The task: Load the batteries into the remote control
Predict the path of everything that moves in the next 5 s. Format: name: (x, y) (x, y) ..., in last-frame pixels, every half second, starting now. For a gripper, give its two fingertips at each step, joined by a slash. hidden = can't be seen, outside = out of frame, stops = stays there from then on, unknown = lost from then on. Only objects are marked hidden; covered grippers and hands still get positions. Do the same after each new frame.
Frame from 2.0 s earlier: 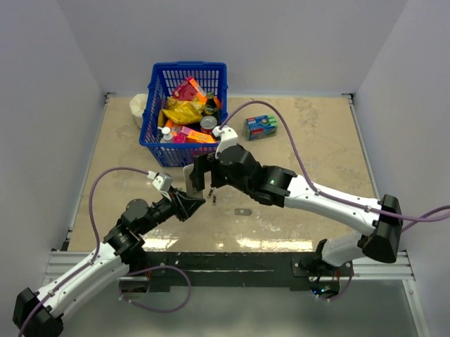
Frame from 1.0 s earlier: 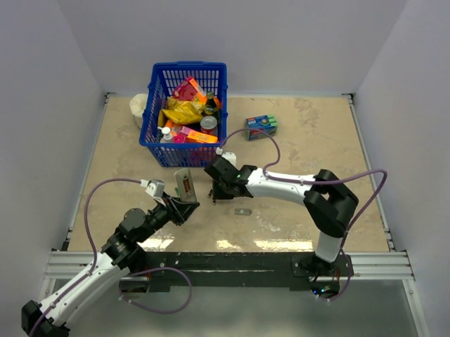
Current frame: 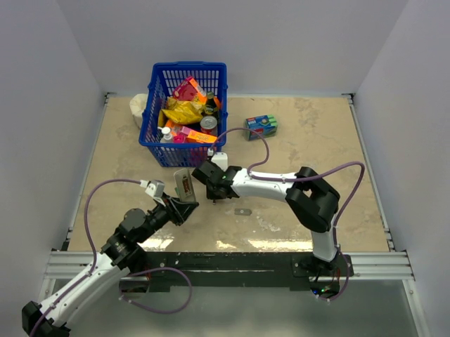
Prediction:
robot's right gripper: (213, 193)/(216, 193) (213, 195)/(215, 195) (218, 196)/(222, 196) (222, 199)/(230, 199) (224, 202)/(233, 201) (223, 201)/(231, 199) (223, 195)/(231, 194) (221, 192)/(231, 195) (221, 195)/(229, 199) (225, 197)/(234, 200) (223, 199)/(232, 203)

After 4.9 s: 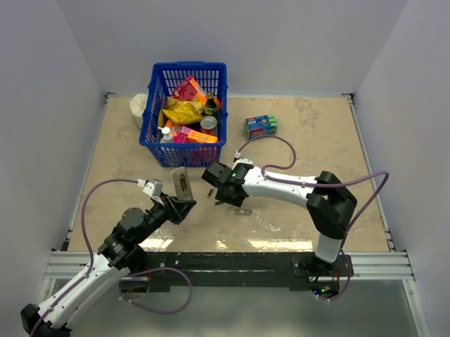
grey remote control: (182, 185) (180, 185) (179, 185) (179, 184) (178, 183) (183, 181) (189, 178) (192, 176) (191, 175) stops
small black battery: (219, 203) (219, 203) (219, 203) (219, 204) (222, 206) (225, 197) (211, 172) (196, 164) (192, 168) stops
robot's left gripper: (191, 199)/(195, 201) (189, 197)/(193, 199) (188, 198)/(192, 200) (188, 197)/(192, 199) (186, 196)/(191, 198) (193, 192)/(196, 194) (201, 193)/(205, 195) (202, 189)/(206, 191) stops
robot's right gripper: (224, 198)/(233, 201) (218, 199)/(227, 204) (222, 199)/(228, 203) (221, 199)/(226, 201) (224, 201)/(225, 201) (232, 188)/(233, 188) (218, 150)/(219, 149) (194, 160)/(195, 159) (188, 163)/(189, 162) (188, 162)/(190, 161) (189, 166)/(191, 165)

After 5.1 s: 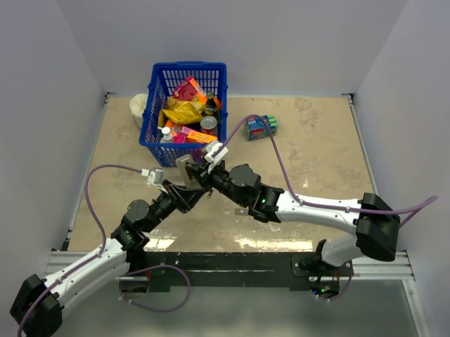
small black battery: (189, 170) (191, 170) (191, 171) (190, 171) (191, 171) (195, 169) (195, 168) (195, 168) (196, 168) (197, 168) (212, 170)
robot's right gripper: (189, 166)/(191, 165) (191, 165)/(192, 164) (191, 165)/(193, 164) (190, 165)/(191, 165) (191, 165)/(193, 164) (196, 162)/(197, 161) (196, 161)/(197, 160) (194, 161)/(197, 159) (194, 161)/(198, 159) (196, 159)/(201, 156) (197, 158)/(201, 155)

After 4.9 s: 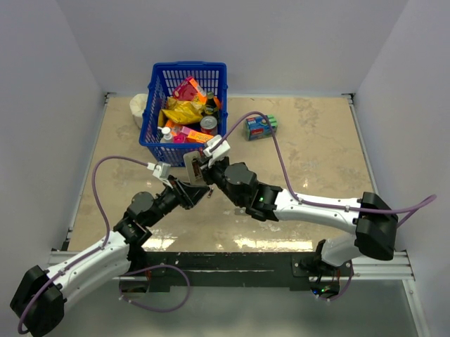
small black battery: (198, 168) (254, 175) (282, 172) (287, 169) (287, 168) (286, 171) hidden (212, 154) (203, 157) (197, 160) (196, 161)
robot's right gripper: (197, 158)/(201, 155) (207, 156)/(221, 150) (275, 156)/(291, 158) (277, 164)/(292, 164) (282, 164)/(289, 164) (285, 168)/(286, 168) (263, 157)/(265, 157) (219, 151)/(220, 150) (201, 153)/(202, 152) (198, 156)/(199, 155) (197, 157)/(198, 156)

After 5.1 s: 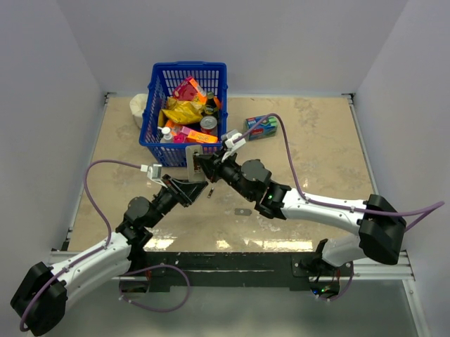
robot's right gripper: (197, 156)/(199, 155) (195, 159)/(198, 157) (195, 159)/(198, 157) (195, 158)/(199, 156) (196, 158)/(200, 157) (195, 158)/(206, 152) (206, 158)/(218, 138) (207, 164)/(209, 149) (202, 163)/(203, 153) (201, 162)/(201, 156) (199, 162)/(199, 159)

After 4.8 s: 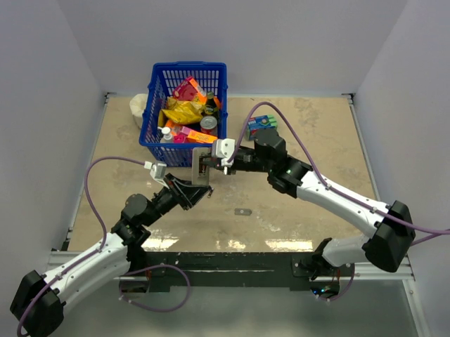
grey remote control: (200, 167) (199, 168) (199, 170) (200, 171) (201, 172) (201, 170) (202, 166) (194, 166) (183, 166) (170, 165) (170, 165)
small black battery: (202, 164) (200, 166) (200, 167) (202, 168) (203, 169) (203, 167) (204, 163) (197, 163) (185, 162) (172, 161) (172, 161)
robot's left gripper: (207, 183)/(209, 185) (205, 184)/(208, 186) (205, 186)/(208, 188) (207, 186)/(209, 189) (204, 187)/(207, 190) (205, 186)/(208, 189) (205, 182)/(207, 185) (199, 181)/(202, 184) (179, 180)/(184, 180) (175, 180)/(180, 180) (174, 181)/(180, 181)
robot's right gripper: (200, 163)/(201, 158) (199, 162)/(199, 160) (199, 163)/(199, 163) (200, 164)/(200, 164) (204, 164)/(204, 164) (206, 166)/(206, 162) (208, 171)/(209, 156) (214, 162)/(228, 139) (215, 185)/(230, 174) (207, 197)/(219, 191) (207, 194)/(215, 191)

